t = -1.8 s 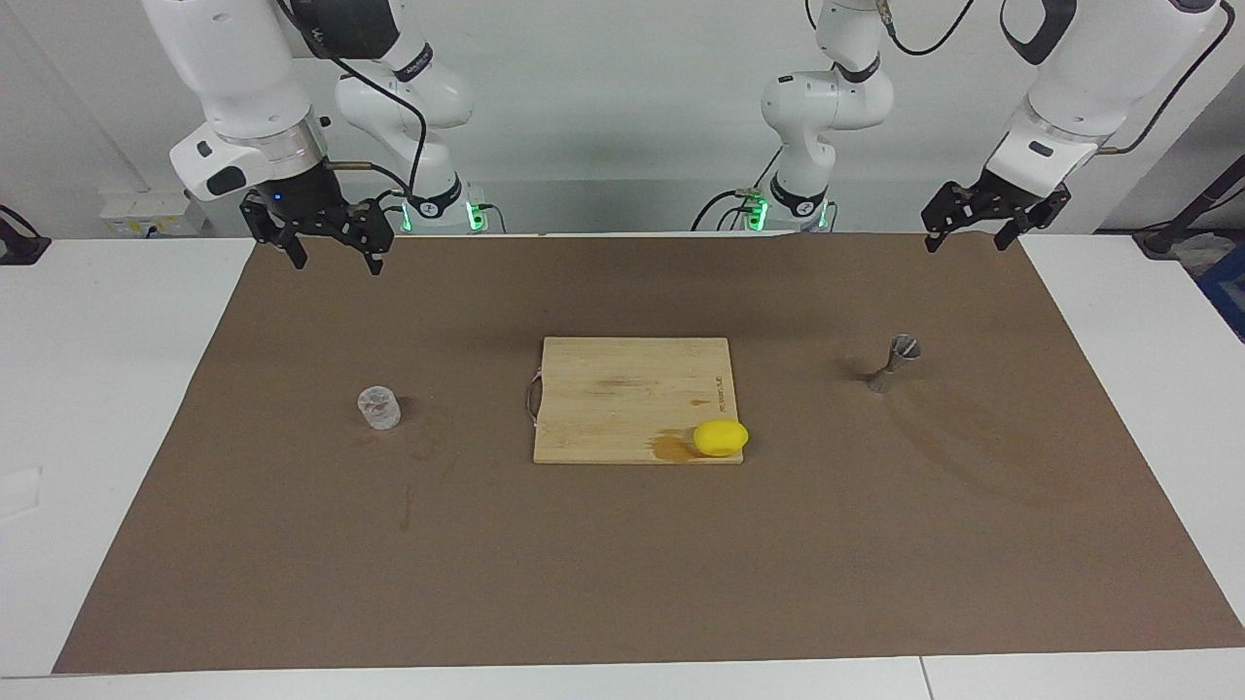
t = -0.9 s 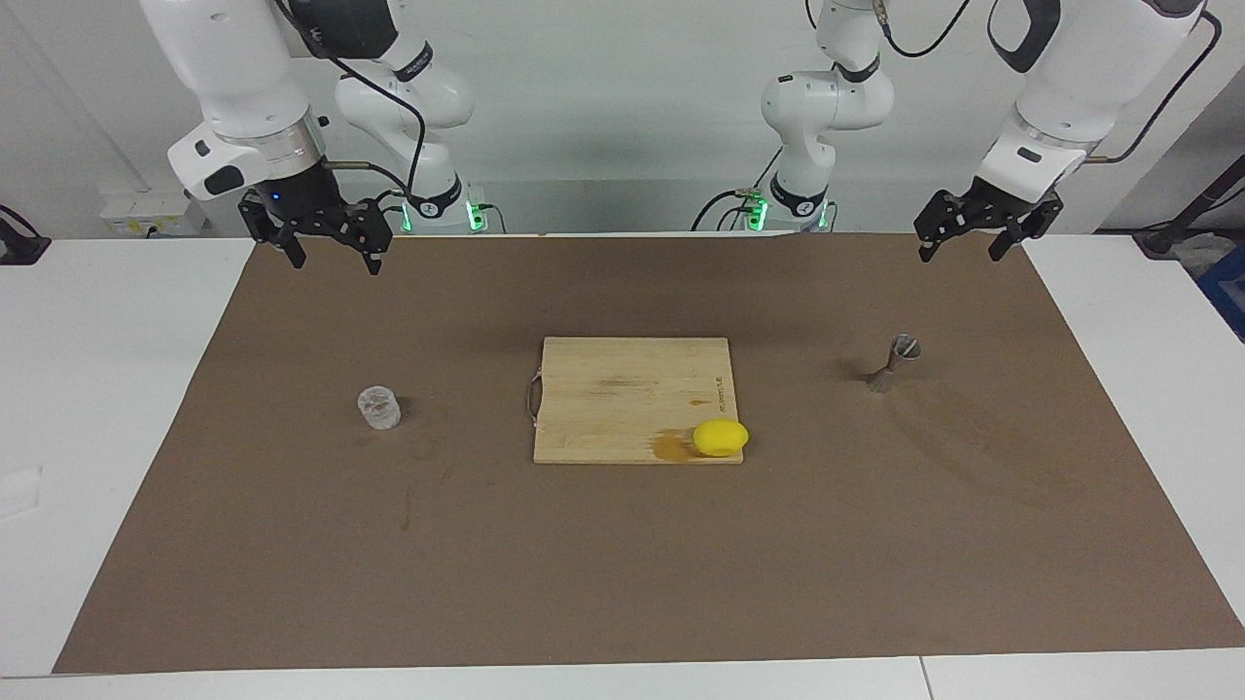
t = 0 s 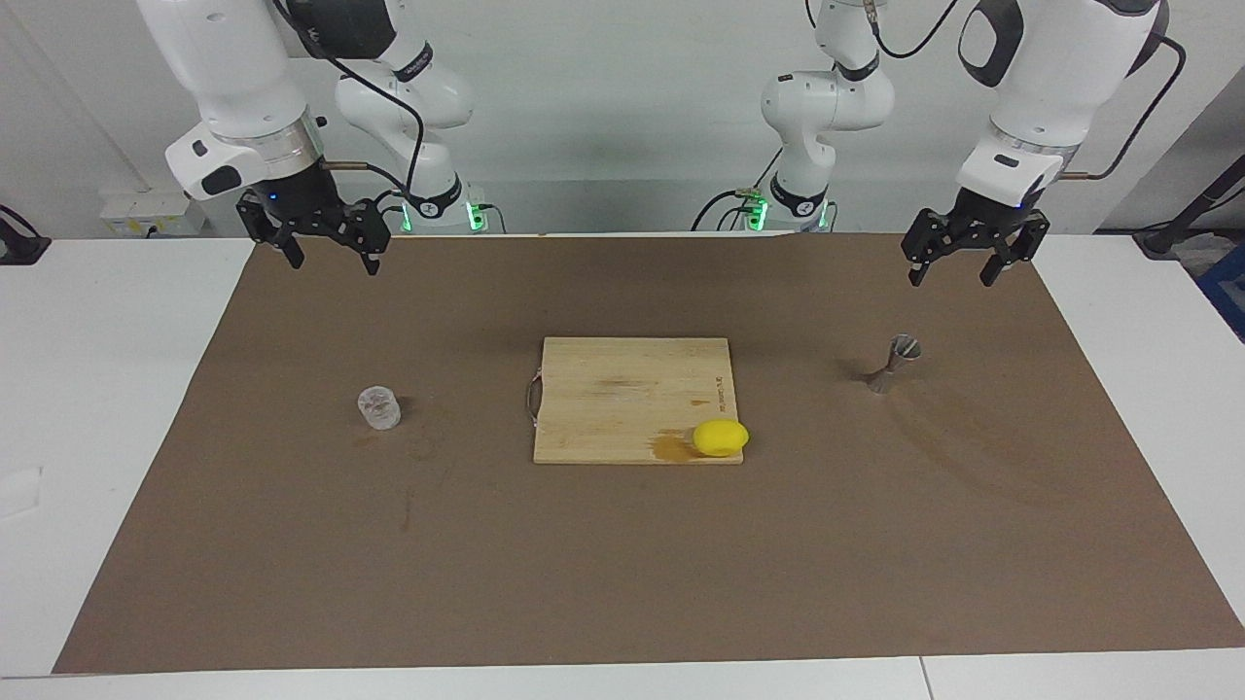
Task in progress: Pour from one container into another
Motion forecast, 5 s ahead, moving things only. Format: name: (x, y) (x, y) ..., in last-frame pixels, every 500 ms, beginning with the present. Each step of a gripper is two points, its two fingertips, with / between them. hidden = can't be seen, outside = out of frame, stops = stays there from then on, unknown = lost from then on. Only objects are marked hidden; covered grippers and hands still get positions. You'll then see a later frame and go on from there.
robot's left gripper: (922, 280)/(987, 279) (923, 279)/(987, 278) (918, 267)/(981, 265) (956, 256)/(1009, 263) (937, 261)/(983, 292) (930, 294)/(967, 339) (932, 323)/(963, 372) (920, 328)/(951, 373) (907, 320)/(934, 365) (906, 324)/(933, 368) (898, 330)/(926, 374)

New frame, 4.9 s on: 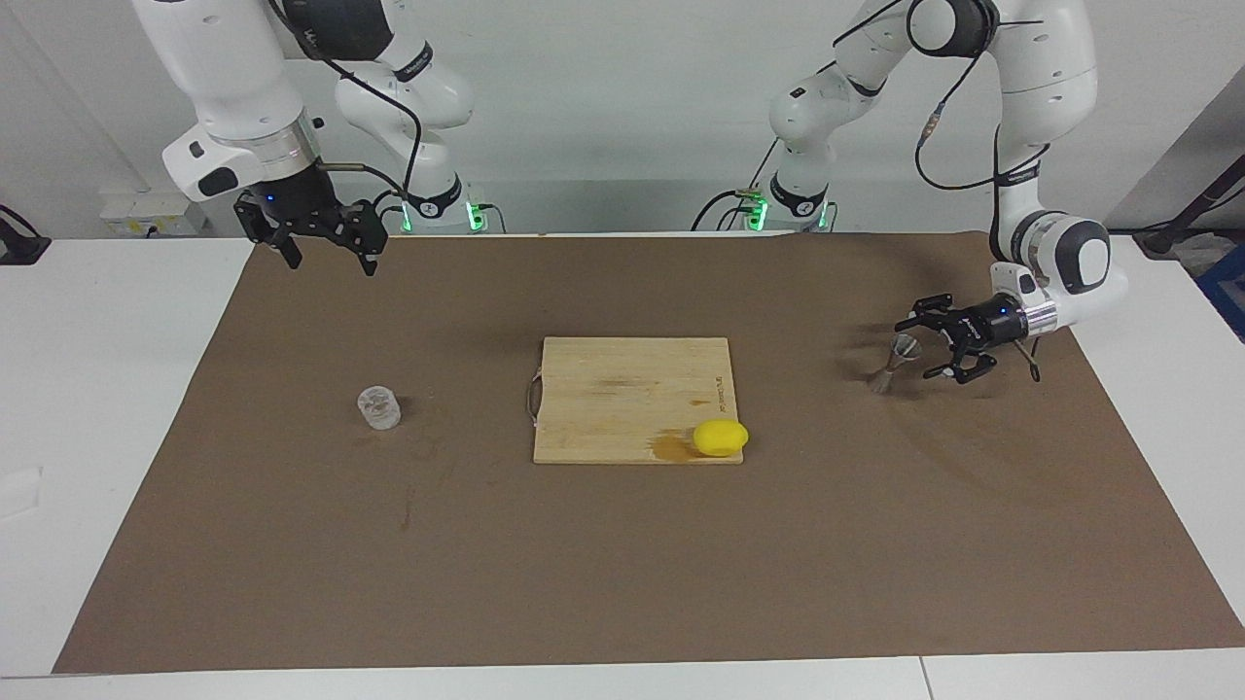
metal jigger: (893, 364) (893, 364) (893, 364) (893, 364) (893, 366) (882, 368) (837, 371) (777, 368) (704, 369) (639, 367) (601, 367)
robot's left gripper: (899, 330)/(926, 374) (893, 330)/(919, 374) (888, 330)/(913, 373) (891, 332)/(913, 369) (894, 341)/(908, 364) (890, 342)/(903, 367) (835, 345)/(845, 372) (783, 340)/(790, 368) (681, 346)/(688, 375) (626, 342)/(634, 371) (589, 345)/(599, 371)
robot's right gripper: (298, 262)/(368, 269) (298, 262)/(368, 269) (298, 262)/(368, 269) (298, 262)/(368, 269) (298, 262)/(368, 269) (298, 262)/(368, 269) (298, 262)/(368, 269) (298, 262)/(366, 273) (301, 264)/(366, 278) (318, 256)/(368, 283) (330, 266)/(348, 309)

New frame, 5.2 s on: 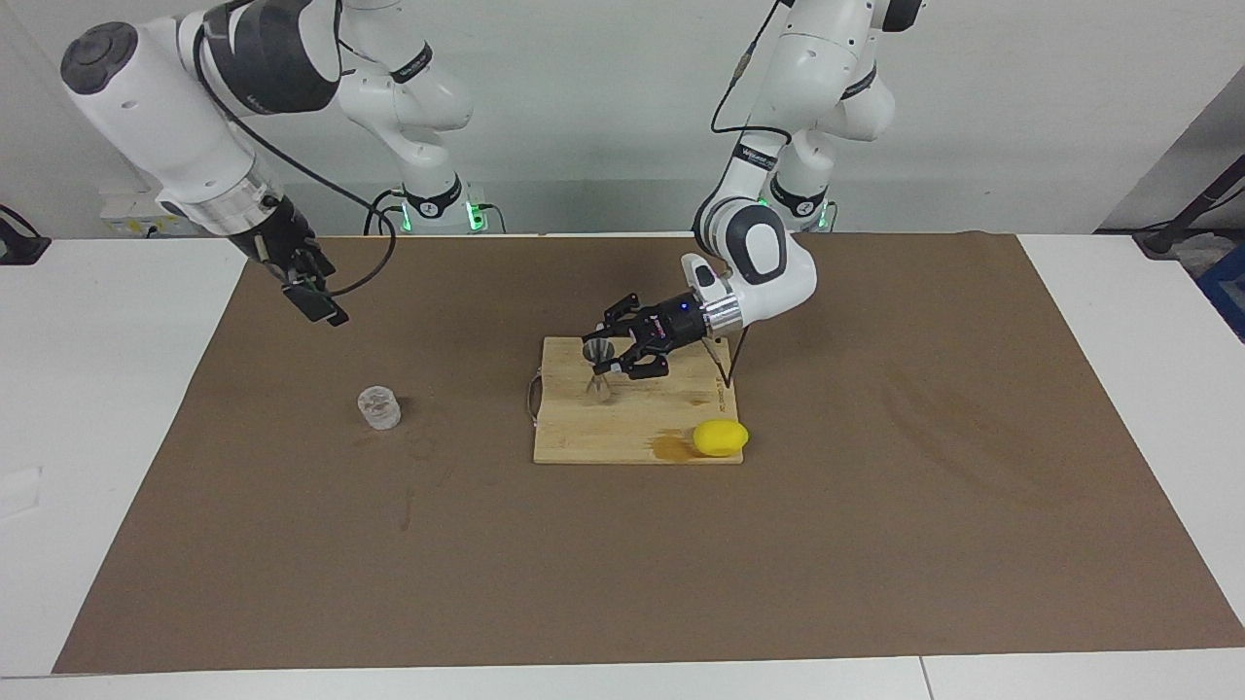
small clear glass: (379, 406) (379, 406) (379, 406) (379, 406) (379, 406) (379, 406) (379, 406) (380, 404) (396, 396) (438, 382) (504, 364)
robot's left gripper: (586, 347)/(597, 372) (578, 347)/(588, 371) (568, 347)/(578, 370) (583, 344)/(603, 387) (622, 352)/(642, 395) (639, 343)/(657, 385) (755, 344)/(771, 380) (907, 294)/(921, 330) (997, 263)/(1026, 306) (1005, 272)/(1055, 312) (1000, 273)/(1060, 299)
robot's right gripper: (331, 280)/(338, 326) (324, 327)/(322, 377) (336, 362)/(340, 409) (345, 380)/(350, 425) (368, 391)/(369, 433) (374, 390)/(374, 432) (380, 392)/(380, 432) (385, 397)/(385, 427) (396, 393)/(395, 417) (441, 376)/(440, 402) (505, 362)/(508, 387)

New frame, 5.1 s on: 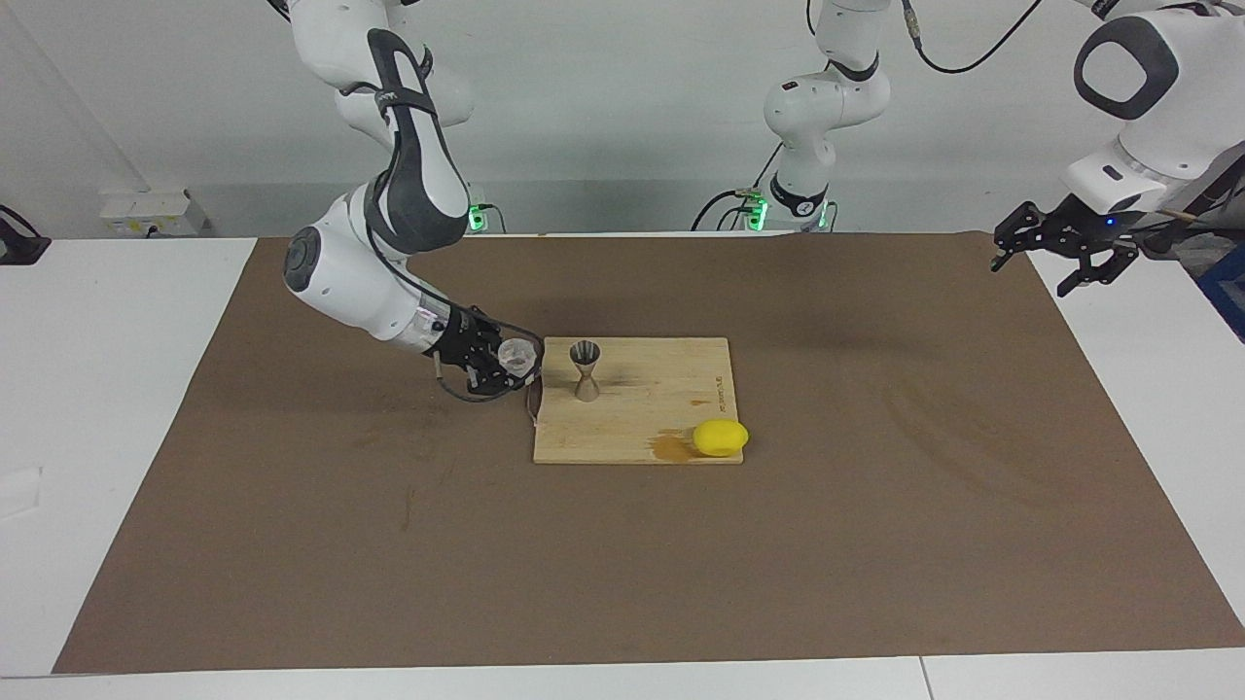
small clear glass: (517, 360) (544, 351) (554, 352) stops
robot's left gripper: (999, 268)/(1061, 291) (957, 245)/(1020, 261) (921, 238)/(983, 250) (933, 251)/(994, 254) stops
robot's right gripper: (513, 360)/(517, 384) (537, 352)/(545, 375) (540, 354)/(549, 378) stops

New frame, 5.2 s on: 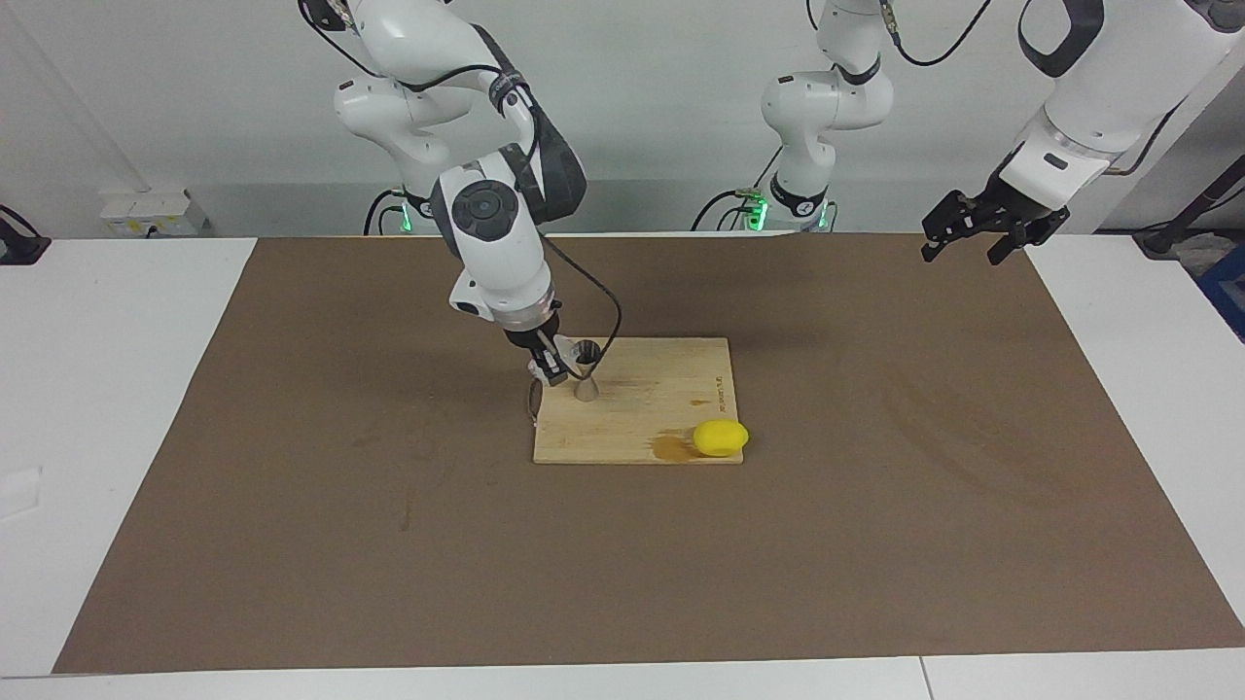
small clear glass: (558, 356) (546, 361) (533, 366) (458, 387) (404, 402) (392, 404) (383, 404) stops
robot's left gripper: (932, 255)/(993, 257) (932, 255)/(993, 257) (932, 255)/(993, 257) (930, 255)/(991, 257) (916, 256)/(977, 258) (846, 272)/(900, 258) (782, 298)/(827, 277) (830, 270)/(884, 255) (939, 241)/(1001, 236) (959, 235)/(1022, 231) (961, 236)/(1024, 232)
robot's right gripper: (543, 358)/(555, 381) (538, 360)/(550, 383) (505, 372)/(513, 396) (440, 391)/(443, 415) (405, 399)/(407, 423) (395, 398)/(396, 422) (378, 398)/(376, 428) (356, 376)/(352, 420) (382, 355)/(406, 388) (385, 334)/(440, 351) (336, 272)/(403, 282)

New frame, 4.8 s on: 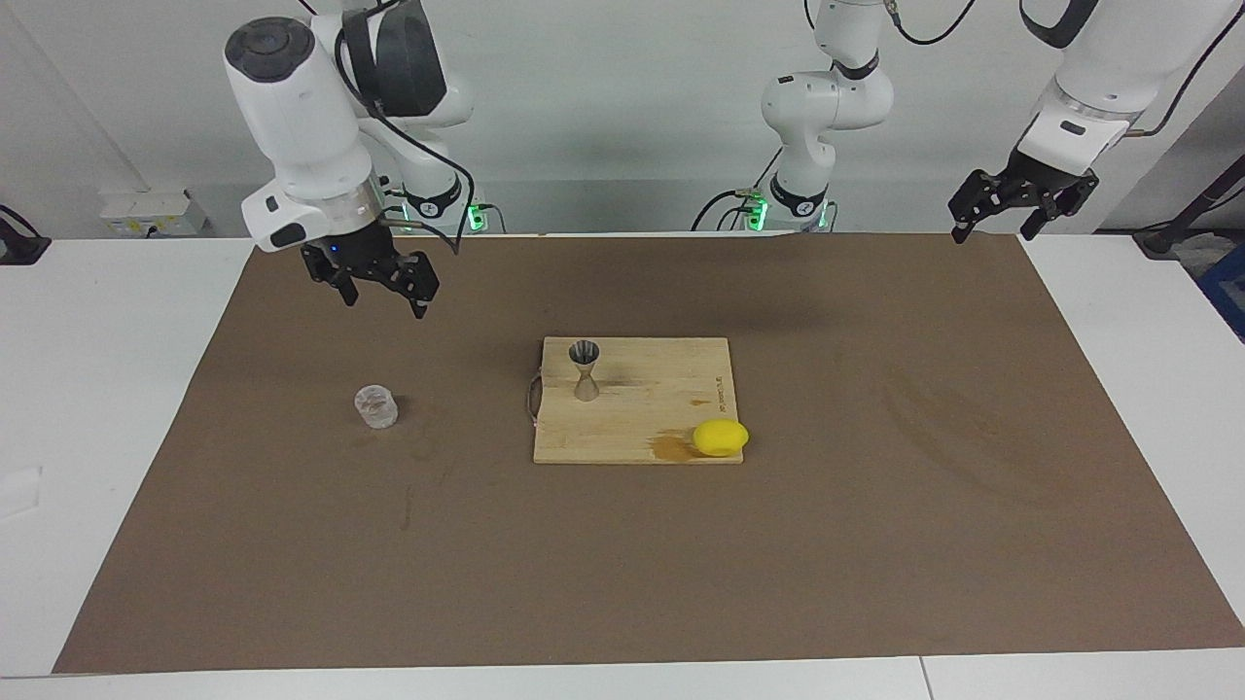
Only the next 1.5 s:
robot's right gripper: (353, 296)/(417, 308) (318, 258)/(384, 268) (309, 259)/(376, 268) (305, 264)/(371, 273)

